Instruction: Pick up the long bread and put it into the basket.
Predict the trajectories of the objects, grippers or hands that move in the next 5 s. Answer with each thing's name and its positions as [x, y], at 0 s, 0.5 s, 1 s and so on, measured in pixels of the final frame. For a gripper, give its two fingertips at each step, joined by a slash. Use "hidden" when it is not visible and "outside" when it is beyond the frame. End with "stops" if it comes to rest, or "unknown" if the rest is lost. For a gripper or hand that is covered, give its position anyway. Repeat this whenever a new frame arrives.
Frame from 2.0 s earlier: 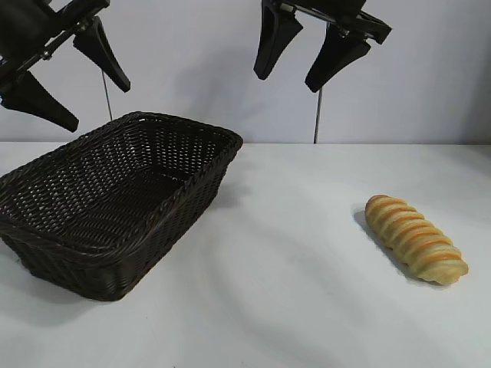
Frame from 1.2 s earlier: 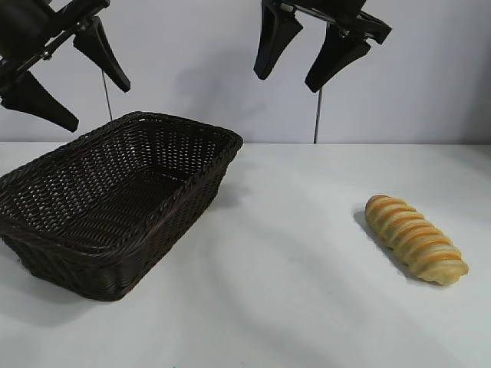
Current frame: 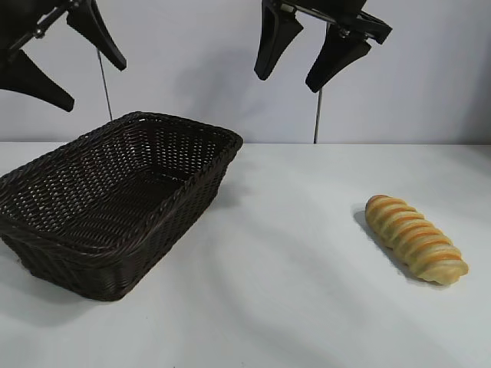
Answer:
left gripper: [71, 110]/[124, 69] [6, 141]/[76, 92] [0, 146]/[46, 95] [0, 169]/[37, 123] [0, 192]/[27, 151] [0, 215]/[34, 176] [0, 253]/[38, 213] [0, 253]/[47, 207] [1, 274]/[60, 222] [17, 271]/[57, 234] [28, 254]/[38, 234]

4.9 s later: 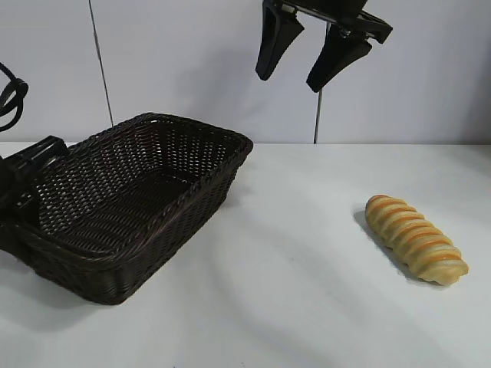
dark wicker basket: [124, 205] [130, 192] [155, 202] [173, 204] [178, 204] [179, 211] [180, 216] stops
left gripper: [31, 261]/[41, 240] [16, 220]/[28, 202] [38, 215]/[51, 204] [62, 203]/[76, 197] [77, 196]/[91, 190] [80, 202]/[94, 197] [79, 199]/[97, 193] [64, 166]/[101, 153] [49, 133]/[104, 113] [52, 118]/[113, 91] [65, 112]/[124, 79]
right gripper: [262, 79]/[313, 91] [262, 79]/[313, 91] [262, 79]/[313, 91] [262, 79]/[313, 91] [262, 79]/[313, 91] [262, 79]/[313, 91] [262, 79]/[313, 91] [262, 79]/[313, 91] [262, 79]/[313, 91] [273, 83]/[323, 92] [288, 89]/[339, 92]

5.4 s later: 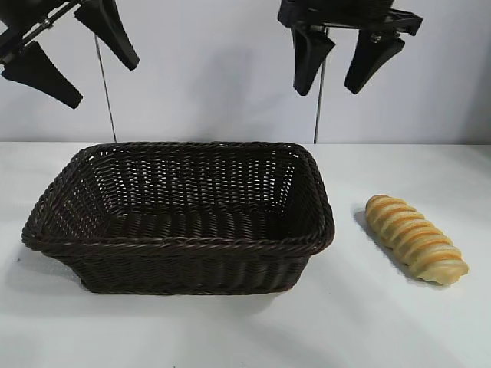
long ridged bread: [415, 239] [415, 239] [415, 239] [415, 239] [415, 239] [419, 238] [419, 174] [404, 122] [323, 119] [242, 150] [223, 177]
right gripper: [302, 94]/[352, 93] [348, 105]/[399, 101] [375, 154]/[427, 145] [384, 201]/[436, 191] [383, 228]/[434, 221] [390, 241]/[428, 229] [395, 176]/[427, 164] [384, 123]/[411, 111] [303, 121]/[330, 108] [225, 149]/[249, 138] [205, 170]/[240, 157]

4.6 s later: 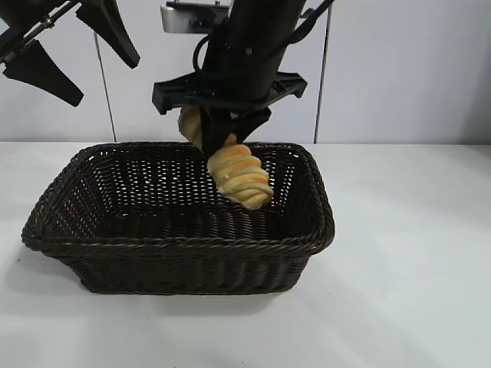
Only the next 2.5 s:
long ridged bread: [226, 158] [222, 182] [219, 205] stops
right gripper: [210, 156]/[233, 145] [204, 173]/[241, 161] [197, 189]/[249, 176] [218, 154]/[270, 149] [240, 118]/[290, 121] [261, 82]/[310, 93]

